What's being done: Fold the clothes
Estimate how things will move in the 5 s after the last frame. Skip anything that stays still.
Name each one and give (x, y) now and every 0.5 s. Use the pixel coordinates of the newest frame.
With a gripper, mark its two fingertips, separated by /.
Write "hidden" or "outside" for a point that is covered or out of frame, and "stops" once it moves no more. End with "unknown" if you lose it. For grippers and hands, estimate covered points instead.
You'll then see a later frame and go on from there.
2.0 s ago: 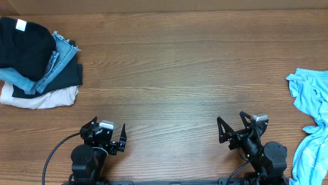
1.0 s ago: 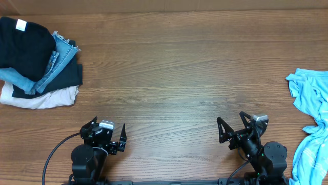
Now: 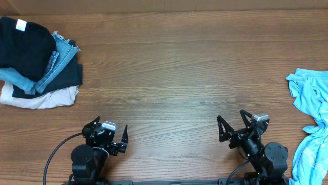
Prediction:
light blue t-shirt: (315, 122) (315, 122) (315, 122) (315, 122) (315, 122) (315, 122) (307, 122) (270, 120) (233, 118) (211, 116) (214, 114)
robot's left gripper: (100, 118)/(126, 126) (104, 119)/(130, 127) (109, 122)/(132, 126) (107, 121)/(130, 124) (98, 95)/(125, 91) (104, 100)/(130, 96) (104, 99)/(130, 95) (100, 84)/(128, 82) (94, 78)/(123, 77) stops
robot's right gripper: (218, 117)/(240, 111) (218, 117)/(240, 111) (215, 120)/(235, 113) (213, 122)/(233, 111) (218, 88)/(240, 92) (301, 84)/(310, 103) (287, 77)/(287, 77) (150, 92)/(150, 92) (245, 71)/(263, 83) (251, 89)/(251, 89) (237, 39)/(252, 48)

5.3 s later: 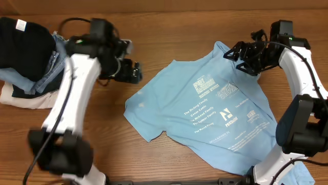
light blue t-shirt: (215, 114) (193, 109) (176, 106) (178, 100) (190, 90) (199, 82) (205, 77) (204, 79) (199, 83) (188, 90) (176, 98)
robot's left gripper: (117, 75)/(140, 77) (144, 94)/(144, 94) (82, 103)/(82, 103) (94, 55)/(112, 52) (106, 56)/(126, 55) (125, 82)/(142, 83) (143, 110)/(159, 114) (143, 118)/(159, 121) (116, 131)/(116, 131) (97, 136)/(106, 130) (103, 105)/(119, 99)
robot's right gripper: (224, 57)/(236, 67) (230, 53)/(243, 60) (235, 78)/(255, 87) (221, 102)/(226, 105) (251, 41)/(269, 53) (242, 105)/(253, 116) (268, 102)/(268, 102) (277, 106)/(277, 106) (274, 109)/(274, 109) (267, 108)/(282, 121) (220, 123)/(232, 132)

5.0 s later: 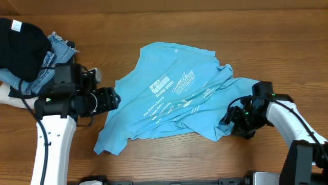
light blue t-shirt: (176, 98) (176, 98) (179, 100) (180, 101) (175, 99) (153, 91) (147, 89) (147, 89) (146, 99) (146, 102) (145, 103)
robot's left gripper: (103, 105)/(119, 99) (117, 100)/(133, 96) (117, 96)/(133, 93) (156, 66)/(163, 69) (156, 59)/(156, 59) (96, 60)/(100, 60) (86, 49)/(108, 48) (110, 124)/(128, 119) (97, 139)/(97, 139) (84, 146)/(95, 139) (85, 145)/(93, 140)
robot's right gripper: (220, 123)/(232, 132) (215, 131)/(222, 134) (244, 139)/(244, 139) (249, 138)/(249, 138) (249, 141)/(249, 141) (246, 132)/(253, 142) (234, 115)/(245, 126) (236, 116)/(248, 128) (236, 114)/(248, 125) (214, 81)/(219, 85) (224, 63)/(231, 70)

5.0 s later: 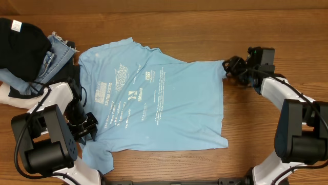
light blue t-shirt: (145, 103) (145, 103) (145, 103) (145, 103) (146, 103) (146, 103) (144, 104) (146, 101) (150, 97) (176, 92) (176, 92)
robot's left gripper: (85, 145)/(93, 140) (85, 144)/(94, 140) (85, 144)/(94, 139) (86, 143)/(95, 138) (86, 143)/(95, 138) (86, 142)/(96, 136) (95, 89)/(104, 86) (90, 81)/(104, 80) (90, 89)/(106, 86) (95, 104)/(115, 100) (122, 149)/(144, 145)
robot's right gripper: (224, 63)/(231, 70) (219, 52)/(222, 58) (211, 59)/(217, 66) (214, 55)/(220, 60) (216, 59)/(224, 66) (229, 44)/(236, 51) (233, 48)/(240, 54) (215, 80)/(218, 81) (221, 63)/(224, 64) (253, 41)/(265, 53) (247, 70)/(263, 86)

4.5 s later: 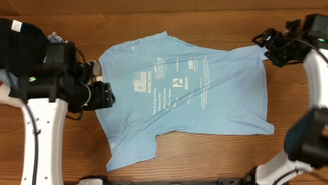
light blue t-shirt: (176, 92) (176, 92) (176, 92) (180, 89) (183, 86) (183, 86) (180, 80) (179, 79) (163, 80) (155, 82) (159, 88)
robot's left gripper: (95, 104)/(115, 100) (122, 149)/(144, 145) (134, 159)/(142, 156) (113, 122)/(113, 122) (110, 118)/(110, 118) (111, 116)/(112, 116) (107, 93)/(107, 93) (105, 93)/(105, 93) (99, 78)/(99, 78) (16, 77)/(16, 77) (15, 63)/(15, 63)
robot's right gripper: (253, 41)/(265, 53) (247, 70)/(263, 86) (243, 69)/(260, 85) (241, 94)/(257, 110) (231, 134)/(245, 148) (239, 137)/(241, 140) (254, 106)/(257, 108) (246, 108)/(250, 112) (265, 79)/(265, 79) outside outside

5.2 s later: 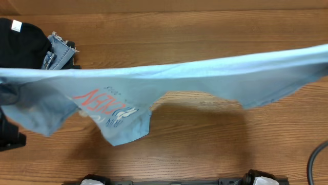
light blue t-shirt: (149, 88) (193, 85) (184, 98) (184, 98) (184, 98) (185, 98) (188, 97) (194, 96) (196, 96) (194, 97) (191, 99)
robot's left gripper: outside (98, 5)/(101, 6) (40, 14)/(79, 12) (29, 71)/(68, 61) (110, 116)/(125, 112) (114, 132)/(121, 129) (113, 132)/(121, 130) (113, 132)/(121, 130) (112, 131)/(129, 127) (125, 144)/(125, 144) (104, 144)/(104, 143)
robot's right gripper: outside (301, 21)/(301, 21) (281, 25)/(298, 39) (298, 33)/(319, 51) (254, 84)/(254, 84) (270, 81)/(270, 81) (261, 81)/(271, 89) (273, 86)/(273, 86) (276, 67)/(284, 78) (277, 63)/(286, 75) (270, 86)/(281, 98)

